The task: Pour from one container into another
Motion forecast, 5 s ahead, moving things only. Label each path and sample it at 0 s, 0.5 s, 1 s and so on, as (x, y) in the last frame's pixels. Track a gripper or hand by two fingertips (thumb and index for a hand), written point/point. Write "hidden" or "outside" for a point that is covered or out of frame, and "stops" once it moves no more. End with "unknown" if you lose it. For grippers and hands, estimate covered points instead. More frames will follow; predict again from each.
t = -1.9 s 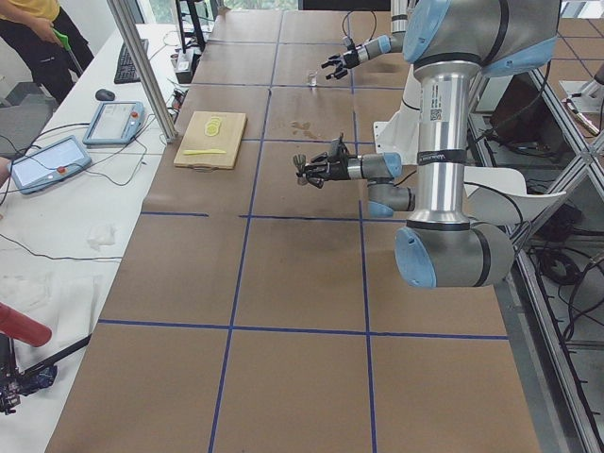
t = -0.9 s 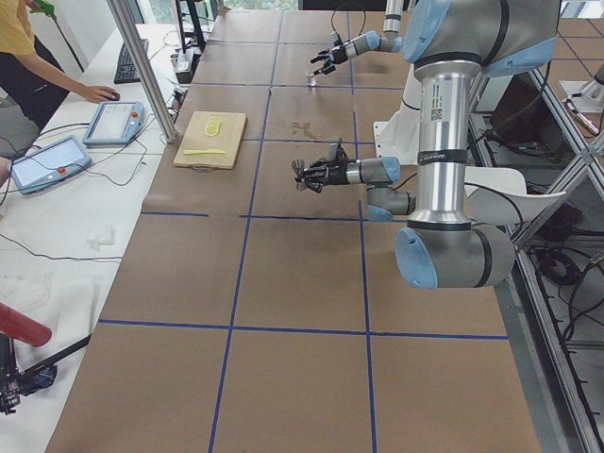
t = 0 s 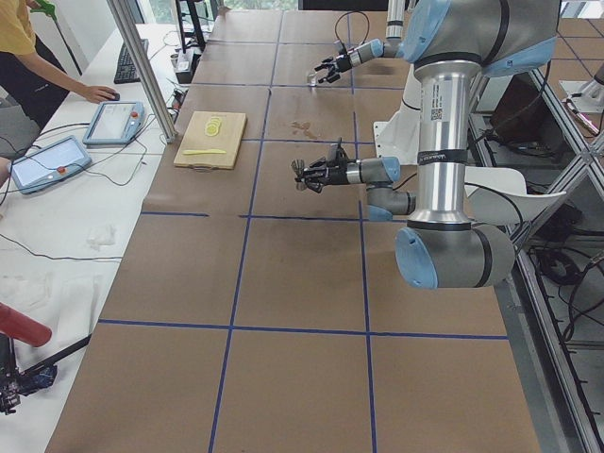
steel jigger: (299, 175) (299, 174) (299, 174) (299, 173) (299, 173) (299, 172) (299, 172) (301, 164) (302, 157) (303, 149) (299, 137)
small clear glass: (312, 78) (312, 78) (312, 78) (312, 78) (312, 78) (310, 78) (306, 76) (305, 82) (304, 88) (304, 93) (306, 88)
person's right hand: (109, 93)/(117, 97) (99, 74)/(105, 79) (73, 31)/(78, 36) (59, 7)/(62, 11) outside outside outside outside outside outside outside
robot's left gripper: (295, 180)/(297, 175) (295, 180)/(297, 175) (295, 179)/(297, 175) (295, 179)/(297, 174) (295, 178)/(297, 173) (295, 177)/(297, 173) (295, 177)/(297, 173) (296, 176)/(297, 171) (298, 166)/(299, 162) (301, 153)/(303, 149) (289, 135)/(292, 133)
robot's right gripper: (318, 84)/(315, 73) (315, 85)/(313, 74) (313, 85)/(310, 75) (312, 85)/(309, 75) (310, 84)/(308, 77) (307, 83)/(306, 77) (302, 82)/(301, 76) (300, 88)/(298, 82) (299, 96)/(296, 89) stops

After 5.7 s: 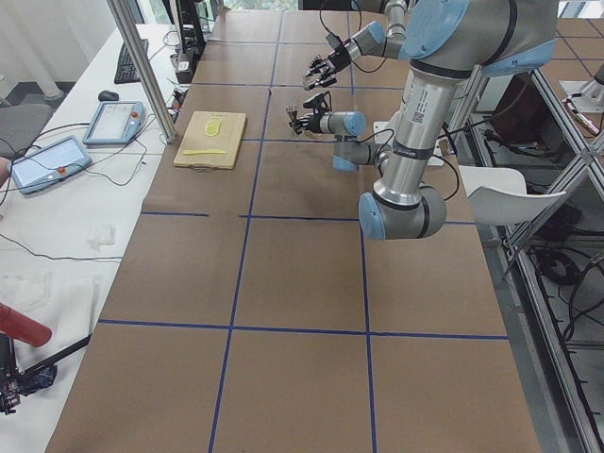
steel jigger: (293, 120) (295, 117) (297, 113) (298, 112) (299, 111) (299, 110) (299, 109) stops
robot's left gripper: (290, 125)/(294, 123) (293, 119)/(297, 117) (294, 118)/(298, 116) (296, 117)/(299, 115) (296, 115)/(300, 113) (296, 115)/(300, 113) (296, 114)/(300, 111) stops

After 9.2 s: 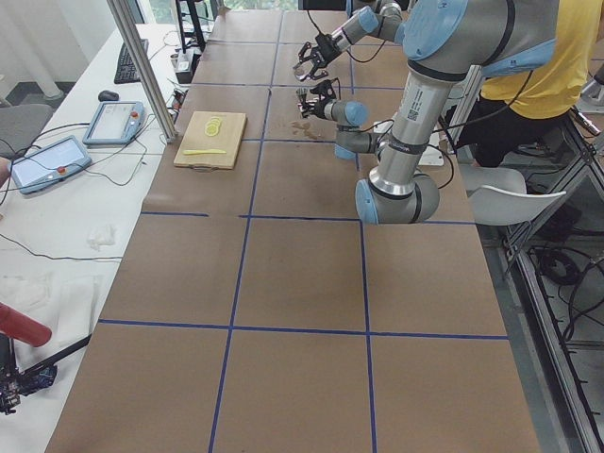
steel jigger: (303, 102) (301, 103) (300, 104) (294, 129) (287, 165) (281, 200) (277, 228) (275, 243) (275, 252) stops
small clear glass: (299, 71) (298, 68) (298, 65) stops
robot's left gripper: (300, 107)/(303, 105) (300, 105)/(303, 103) (297, 105)/(301, 103) (289, 123)/(293, 121) (281, 160)/(284, 157) (278, 206)/(280, 201) (273, 237)/(274, 232) (271, 251)/(272, 246) (271, 257)/(272, 252) stops
robot's right gripper: (299, 81)/(293, 70) (299, 80)/(293, 69) (297, 75)/(293, 65) (295, 70)/(292, 61) stops

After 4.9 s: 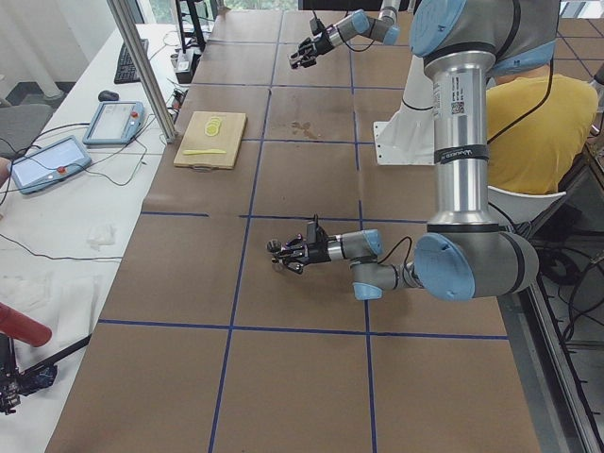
small clear glass: (294, 61) (294, 61) (294, 61) (294, 61) (294, 61) (294, 61) (294, 62) (294, 63) (292, 67) (293, 73) (300, 78)
robot's left gripper: (272, 260)/(273, 255) (273, 261)/(273, 255) (273, 264)/(275, 252) (275, 271)/(277, 254) (283, 281)/(285, 257) (294, 284)/(297, 259) (301, 311)/(305, 282) (308, 328)/(311, 298) (269, 313)/(277, 286) (223, 304)/(236, 279) (205, 294)/(222, 269)
robot's right gripper: (292, 67)/(291, 60) (292, 67)/(291, 60) (292, 67)/(291, 60) (292, 67)/(291, 60) (292, 67)/(291, 60) (292, 67)/(291, 59) (292, 66)/(291, 59) (291, 68)/(291, 61) (289, 72)/(289, 65) (289, 77)/(288, 70) (297, 86)/(296, 80)

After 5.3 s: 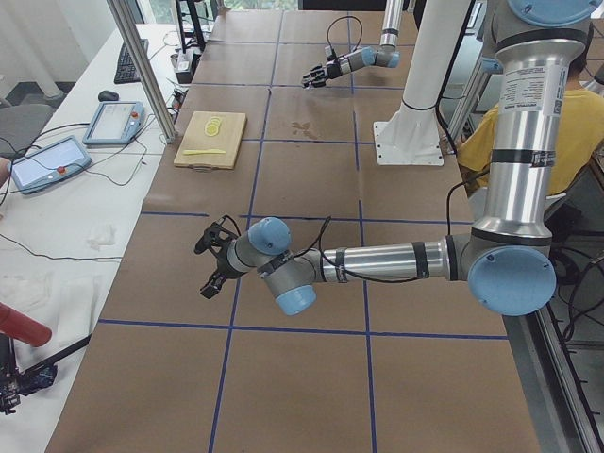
robot's left gripper: (204, 290)/(221, 266) (204, 287)/(221, 263) (205, 286)/(223, 262) (206, 285)/(223, 261) (206, 284)/(223, 260) (206, 283)/(223, 258) (211, 284)/(228, 260) (215, 288)/(231, 262) (215, 287)/(230, 262) (225, 285)/(238, 258) (232, 311)/(245, 281)
robot's right gripper: (303, 87)/(303, 81) (309, 87)/(308, 81) (311, 89)/(310, 83) (314, 91)/(312, 80) (321, 89)/(318, 79) (328, 76)/(324, 67) (325, 56)/(321, 48) (302, 48)/(300, 38) (270, 34)/(269, 23) (271, 20)/(270, 11) (283, 14)/(282, 7)

